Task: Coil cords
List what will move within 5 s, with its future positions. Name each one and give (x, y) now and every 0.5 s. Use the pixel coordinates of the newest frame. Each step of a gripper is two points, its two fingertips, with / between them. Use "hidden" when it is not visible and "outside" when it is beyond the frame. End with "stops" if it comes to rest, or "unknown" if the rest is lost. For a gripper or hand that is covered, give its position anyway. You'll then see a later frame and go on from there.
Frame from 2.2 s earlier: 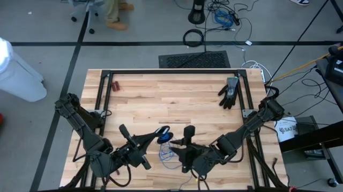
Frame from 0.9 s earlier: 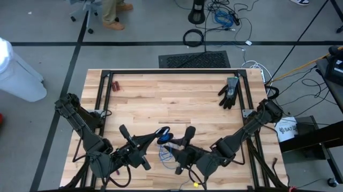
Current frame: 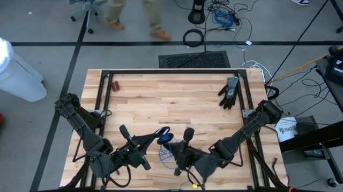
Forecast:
black wire spool: (164, 135) (163, 136) (162, 146) (160, 153) (159, 155) (161, 151) (162, 149) (164, 150) stops
robot's left gripper: (157, 134)/(157, 134) (156, 135)/(156, 135) (155, 141)/(155, 141) (152, 153)/(152, 153) (151, 151)/(151, 151) (152, 150)/(152, 150) (157, 147)/(157, 147) stops
robot's right gripper: (164, 145)/(164, 145) (181, 154)/(181, 154) (192, 144)/(192, 144) (183, 138)/(183, 138) (173, 146)/(173, 146) (174, 146)/(174, 146) (177, 158)/(177, 155) (174, 157)/(174, 155) (167, 159)/(168, 152) (163, 153)/(164, 147) (164, 155)/(164, 154)

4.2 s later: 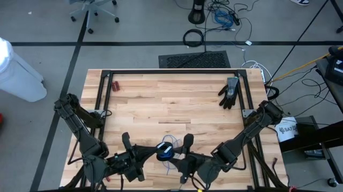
black wire spool: (165, 151) (164, 151) (163, 151) (160, 157) (156, 171) (166, 166) (167, 168) (168, 169) (169, 170) (172, 171) (175, 172)
robot's left gripper: (158, 149)/(158, 149) (158, 149)/(158, 149) (158, 149)/(158, 149) (154, 154)/(154, 154) (151, 168)/(151, 168) (159, 163)/(159, 163) (159, 162)/(159, 162) (159, 163)/(159, 163) (165, 165)/(165, 165) (169, 166)/(169, 166) (169, 166)/(169, 166)
robot's right gripper: (165, 157)/(166, 150) (163, 151)/(164, 149) (168, 166)/(168, 166) (186, 160)/(186, 160) (185, 146)/(185, 146) (182, 147)/(182, 147) (183, 151)/(183, 150) (186, 158)/(186, 155) (183, 172)/(183, 168) (182, 175)/(182, 171) (178, 169)/(178, 166)

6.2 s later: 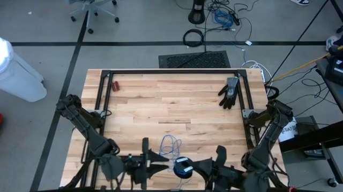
black wire spool: (183, 167) (186, 162) (186, 162) (186, 162) (186, 162) (184, 153) (182, 142) (184, 149) (187, 157) (188, 154) (185, 138)
robot's left gripper: (170, 160)/(169, 166) (176, 159)/(175, 166) (182, 147)/(182, 157) (184, 152)/(182, 163) (184, 152)/(184, 155) (171, 154)/(171, 154) (173, 160)/(173, 161) (182, 151)/(182, 152) (169, 134)/(169, 135) (152, 148)/(152, 148) (159, 168)/(159, 169)
robot's right gripper: (189, 164)/(189, 164) (193, 159)/(193, 159) (193, 159)/(193, 159) (193, 159)/(193, 159) (193, 159)/(193, 159) (190, 151)/(190, 151) (185, 136)/(185, 136) (190, 145)/(190, 145) (193, 161)/(193, 161) (194, 154)/(194, 154) (190, 136)/(190, 136)

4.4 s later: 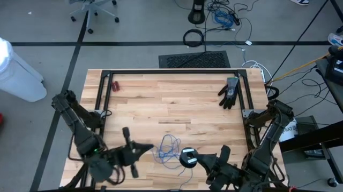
black wire spool: (189, 158) (185, 138) (187, 140) (189, 143) (190, 145) (191, 146) (190, 143) (186, 135) (183, 122) (187, 108) (188, 113)
robot's left gripper: (154, 145)/(154, 145) (157, 165)/(157, 165) (173, 167)/(173, 167) (184, 153)/(184, 153) (177, 131)/(177, 131) (157, 132)/(157, 132) (141, 147)/(141, 147) (143, 161)/(143, 161) (160, 160)/(160, 160) (173, 153)/(173, 158) (169, 135)/(171, 142)
robot's right gripper: (194, 156)/(194, 156) (191, 137)/(191, 137) (191, 134)/(191, 134) (192, 136)/(192, 136) (197, 146)/(197, 146) (197, 144)/(197, 144) (196, 144)/(196, 144) (191, 131)/(191, 131) (189, 123)/(189, 123) (195, 100)/(195, 100) (191, 109)/(191, 109)

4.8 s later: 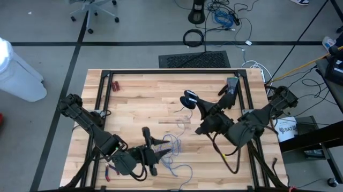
black wire spool: (189, 100) (186, 132) (192, 128) (189, 127) (186, 128) (184, 133) (183, 138) (182, 142) (181, 146) (180, 149) (180, 150)
robot's left gripper: (171, 140)/(172, 148) (167, 140)/(169, 148) (167, 141)/(169, 148) (173, 130)/(175, 136) (176, 126)/(178, 133) (170, 135)/(171, 142) (168, 136)/(169, 143) (174, 139)/(174, 147) (177, 142)/(177, 149) stops
robot's right gripper: (195, 99)/(195, 99) (191, 129)/(191, 129) (195, 128)/(195, 128) (192, 126)/(192, 126) (191, 128)/(191, 128) (191, 127)/(191, 127) (187, 136)/(187, 136) (187, 138)/(187, 138) (185, 144)/(185, 144) (184, 146)/(184, 146) (184, 147)/(184, 147)

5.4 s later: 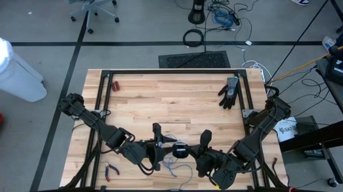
black wire spool: (181, 150) (181, 151) (181, 151) (180, 151) (180, 151) (180, 151) (180, 150) (180, 149) (179, 148) (175, 150) (174, 145)
robot's left gripper: (177, 141)/(177, 147) (176, 140)/(176, 147) (176, 141)/(176, 148) (176, 141)/(176, 147) (177, 142)/(177, 146) (177, 142)/(177, 146) (177, 144)/(177, 145) (177, 144)/(177, 144) (175, 143)/(175, 143) (171, 145)/(171, 145) (170, 143)/(170, 143)
robot's right gripper: (184, 148)/(184, 148) (184, 149)/(184, 149) (184, 149)/(184, 149) (184, 149)/(184, 149) (184, 149)/(184, 149) (184, 149)/(184, 149) (184, 149)/(184, 149) (185, 149)/(185, 147) (187, 151)/(188, 147) (192, 147)/(192, 143) (194, 148)/(196, 144)

